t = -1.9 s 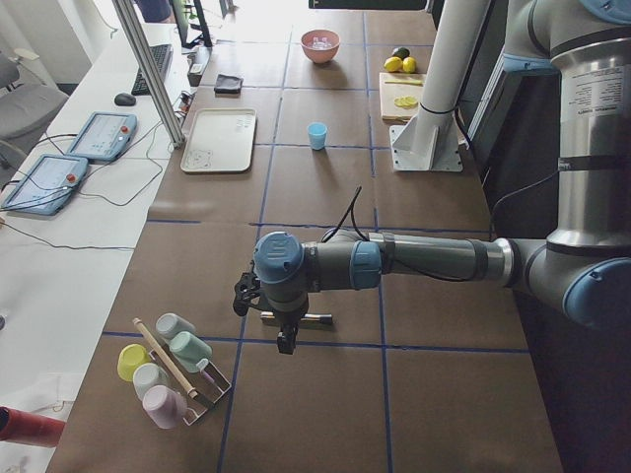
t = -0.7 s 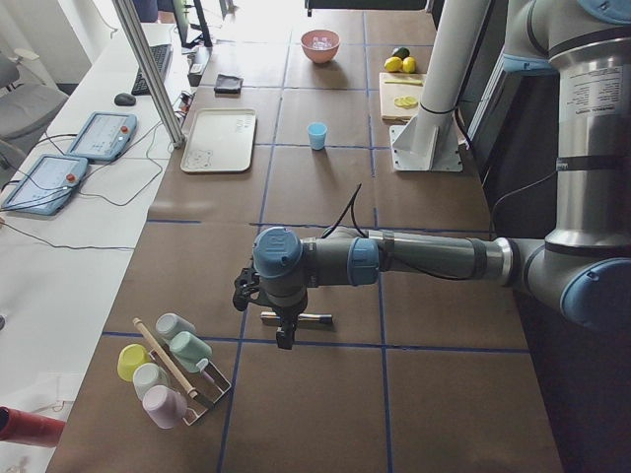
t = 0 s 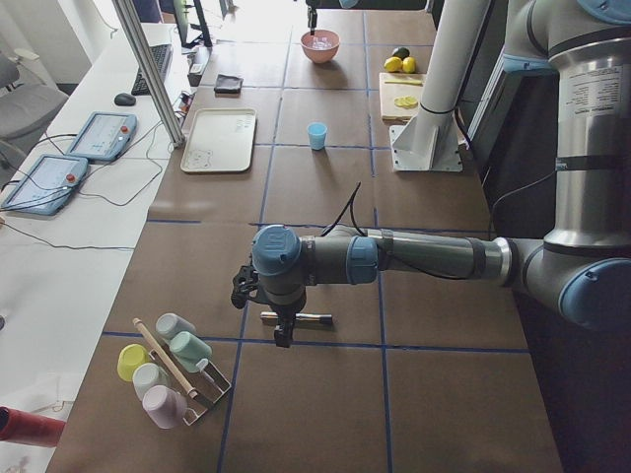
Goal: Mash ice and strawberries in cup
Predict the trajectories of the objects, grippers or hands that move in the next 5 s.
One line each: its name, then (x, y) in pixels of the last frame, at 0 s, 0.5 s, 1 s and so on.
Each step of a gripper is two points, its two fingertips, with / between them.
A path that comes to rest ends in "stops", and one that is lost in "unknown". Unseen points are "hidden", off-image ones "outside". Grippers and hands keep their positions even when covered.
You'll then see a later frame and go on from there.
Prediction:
clear ice cube: (321, 45) (321, 45) (321, 45) (321, 45) (321, 45) (321, 45) (317, 55) (310, 68) (304, 81) (310, 100) (316, 116)
robot's right gripper: (313, 35)/(310, 28) (317, 42)/(315, 35) (322, 46)/(319, 39) (324, 48)/(321, 42) (323, 48)/(322, 44) (322, 47)/(321, 45) (317, 43)/(316, 41) (302, 55)/(301, 53) (300, 81)/(300, 79) (310, 100)/(310, 97) (317, 120)/(317, 117)

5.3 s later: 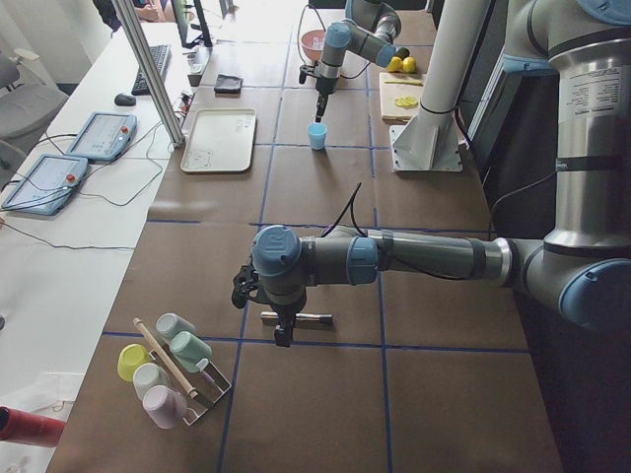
robot's right gripper: (318, 122)/(318, 119) (321, 126)/(322, 122) (324, 130)/(325, 119) (315, 117)/(316, 104) (303, 79)/(300, 67) (310, 47)/(305, 37) (324, 42)/(318, 32) (326, 42)/(321, 32) (328, 44)/(323, 35) (328, 45)/(324, 37) (328, 45)/(326, 41)

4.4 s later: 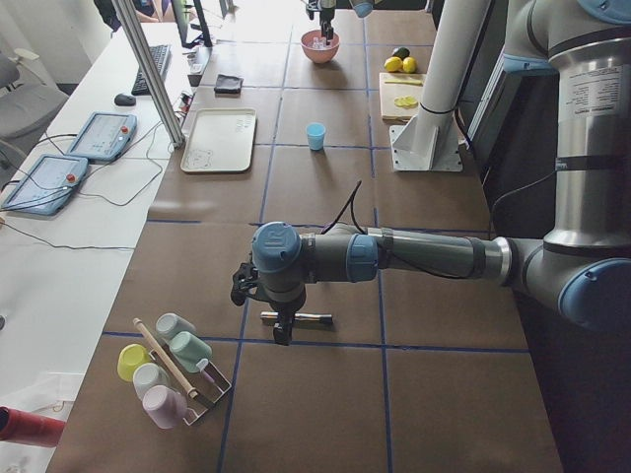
robot's right gripper: (328, 45)/(324, 37) (328, 45)/(326, 40) (328, 43)/(326, 40) (321, 38)/(320, 35) (307, 54)/(307, 52) (306, 83)/(307, 80) (309, 111)/(310, 107) (315, 122)/(316, 119) (317, 125)/(319, 122) (317, 128)/(320, 118) (314, 124)/(317, 110)

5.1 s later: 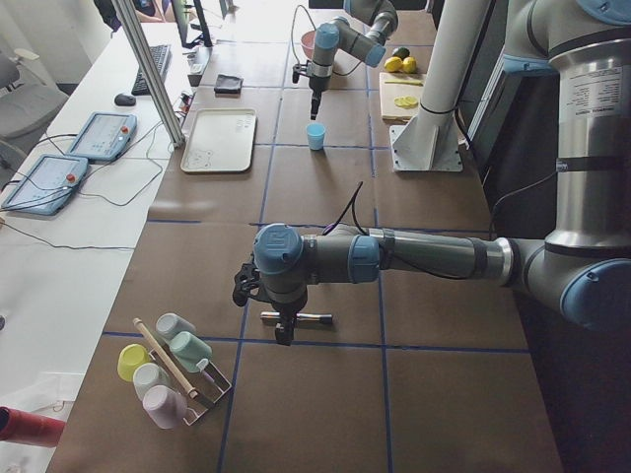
robot's right gripper: (313, 119)/(315, 106) (307, 77)/(305, 65) (310, 47)/(305, 36) (318, 40)/(313, 30) (318, 41)/(313, 31) (318, 43)/(315, 34) (319, 45)/(316, 37) (319, 44)/(317, 39) (319, 42)/(318, 39) (315, 41)/(315, 38) (307, 58)/(306, 56)

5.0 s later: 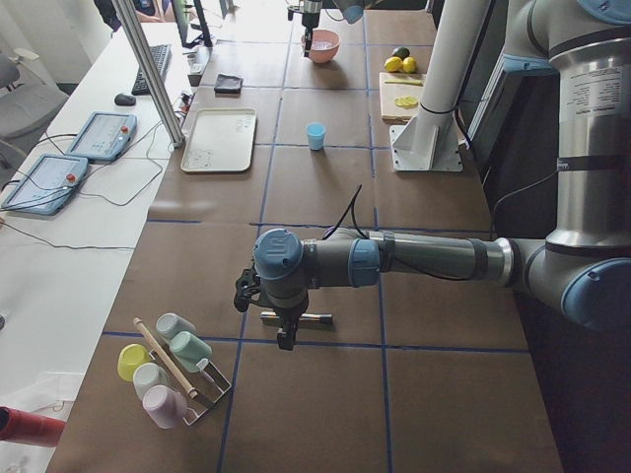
robot's left gripper: (293, 342)/(300, 306) (293, 342)/(300, 306) (293, 342)/(301, 306) (293, 343)/(301, 307) (293, 344)/(301, 308) (293, 343)/(301, 307) (292, 341)/(300, 305) (289, 353)/(298, 318) (287, 354)/(297, 318) (261, 333)/(276, 300) (258, 288)/(270, 258)
robot's right gripper: (307, 57)/(307, 55) (304, 91)/(304, 88) (304, 114)/(306, 112) (314, 124)/(316, 121) (318, 128)/(320, 125) (317, 130)/(321, 118) (301, 106)/(303, 94) (287, 58)/(284, 48) (302, 24)/(295, 15) (323, 7)/outside (327, 3)/outside

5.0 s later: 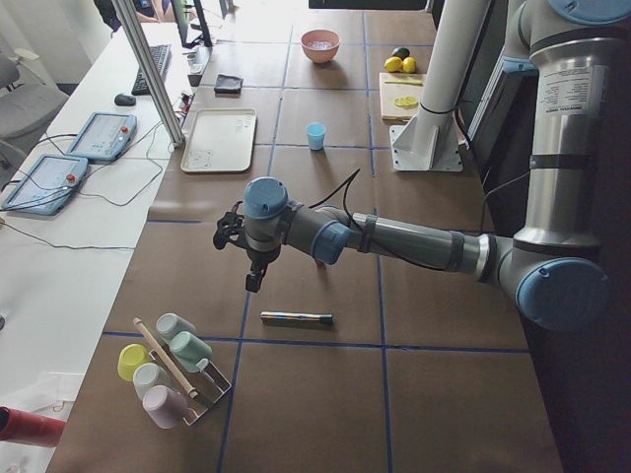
small red strawberry: (319, 260) (319, 260) (319, 260) (319, 260) (319, 260) (319, 260) (317, 253) (313, 238) (308, 222) (307, 186) (308, 142)
robot's left gripper: (257, 290)/(269, 260) (278, 267)/(284, 240) (303, 268)/(306, 244) (318, 271)/(321, 248) (319, 271)/(323, 248) (319, 271)/(323, 249) (320, 267)/(322, 256) (320, 263)/(321, 255) (314, 236)/(315, 229) (301, 179)/(303, 173) (310, 143)/(309, 137)

